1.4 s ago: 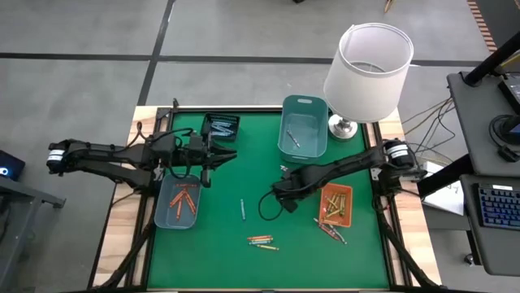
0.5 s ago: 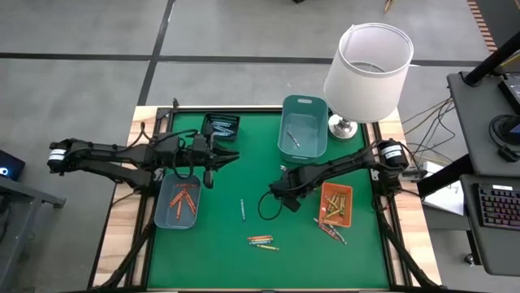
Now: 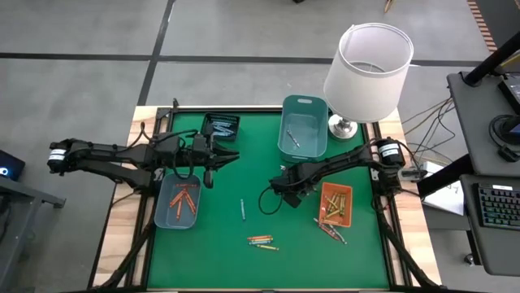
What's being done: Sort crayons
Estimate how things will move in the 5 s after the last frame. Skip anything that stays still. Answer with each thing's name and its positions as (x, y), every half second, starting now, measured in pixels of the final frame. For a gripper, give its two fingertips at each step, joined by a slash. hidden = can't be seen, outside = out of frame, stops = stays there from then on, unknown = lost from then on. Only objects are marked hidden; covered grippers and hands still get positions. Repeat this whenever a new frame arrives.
robot's left gripper: (239, 154)/(239, 156) (239, 154)/(239, 156) (239, 154)/(239, 156) (239, 154)/(239, 156) (239, 160)/(239, 162) (244, 171)/(244, 174) (243, 183)/(243, 185) (242, 183)/(242, 186) (242, 183)/(242, 186) (242, 184)/(242, 187) (248, 191)/(248, 193)
robot's right gripper: (303, 186)/(305, 183) (299, 187)/(301, 184) (299, 187)/(301, 185) (299, 186)/(299, 186) (298, 183)/(298, 183) (280, 178)/(280, 178) (272, 147)/(272, 147) (300, 129)/(300, 129) (303, 135)/(304, 134) (300, 136)/(301, 133) (297, 149)/(298, 145)

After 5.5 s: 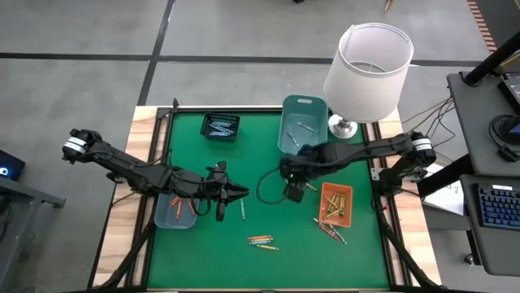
robot's left gripper: (249, 191)/(249, 193) (244, 187)/(244, 189) (238, 175)/(239, 178) (236, 163)/(236, 165) stops
robot's right gripper: (291, 178)/(292, 175) (285, 190)/(286, 187) (286, 189)/(289, 185) (283, 185)/(286, 182) (285, 186)/(288, 183) (285, 187)/(288, 184) (281, 189)/(281, 188) (271, 197)/(271, 197) (281, 217)/(281, 217) (333, 197)/(333, 197) (339, 197)/(339, 197)

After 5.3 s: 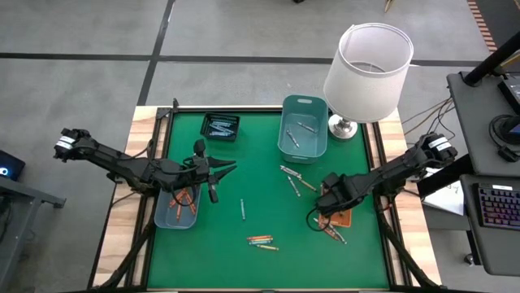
robot's right gripper: (337, 197)/(338, 196) (331, 199)/(337, 194) (312, 194)/(319, 188) (295, 188)/(302, 181) (292, 189)/(298, 182) (291, 188)/(297, 182) (289, 188)/(294, 183) (289, 188)/(290, 187) (284, 188)/(284, 188) (267, 180)/(268, 180) (264, 144)/(264, 143)

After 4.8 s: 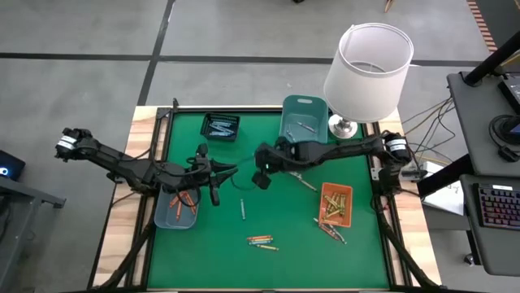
robot's left gripper: (237, 167)/(238, 169) (237, 167)/(238, 170) (237, 167)/(237, 169) (236, 167)/(237, 170) (236, 168)/(237, 170) (236, 168)/(237, 170) (240, 175)/(241, 178) (244, 194)/(243, 196) (246, 206)/(245, 209) (236, 204)/(234, 205) (239, 204)/(236, 206)
robot's right gripper: (261, 161)/(261, 161) (276, 124)/(276, 124) (300, 113)/(300, 113) (299, 115)/(300, 114) (297, 118)/(300, 113) (286, 128)/(289, 123) (284, 165)/(285, 160) (293, 210)/(292, 206) (299, 219)/(298, 215) stops

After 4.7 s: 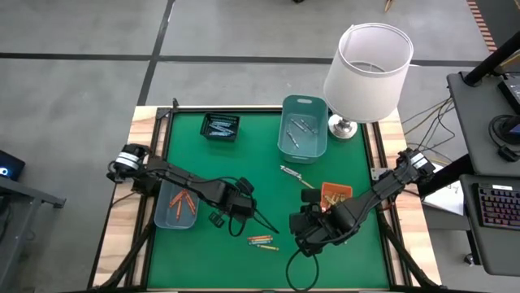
robot's left gripper: (237, 204)/(236, 206) (244, 204)/(239, 208) (244, 206)/(240, 209) (242, 208)/(241, 208) (239, 183)/(239, 183) (222, 131)/(222, 131) (217, 123)/(217, 124) (217, 119)/(217, 122) (232, 126)/(232, 129) (240, 142)/(241, 145) (242, 169)/(242, 172)
robot's right gripper: (298, 220)/(298, 216) (297, 220)/(297, 216) (297, 220)/(297, 215) (297, 220)/(297, 215) (297, 220)/(297, 216) (296, 219)/(296, 215) (295, 217)/(295, 213) (295, 217)/(295, 213) (293, 217)/(293, 213) (291, 214)/(291, 210) (286, 201)/(287, 197)

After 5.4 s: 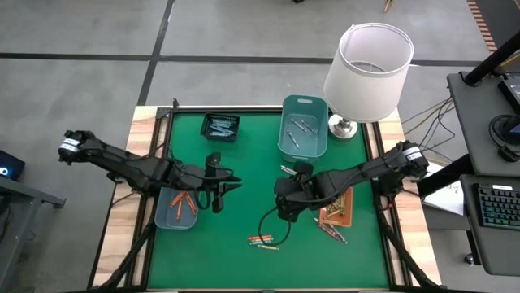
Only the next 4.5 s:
robot's right gripper: (284, 189)/(285, 186) (283, 184)/(285, 181) (298, 181)/(299, 178) (305, 183)/(307, 180) (308, 184)/(310, 179) (306, 187)/(309, 180) (307, 187)/(310, 181) (307, 187)/(307, 186) (304, 188)/(304, 188) (309, 201)/(309, 201)

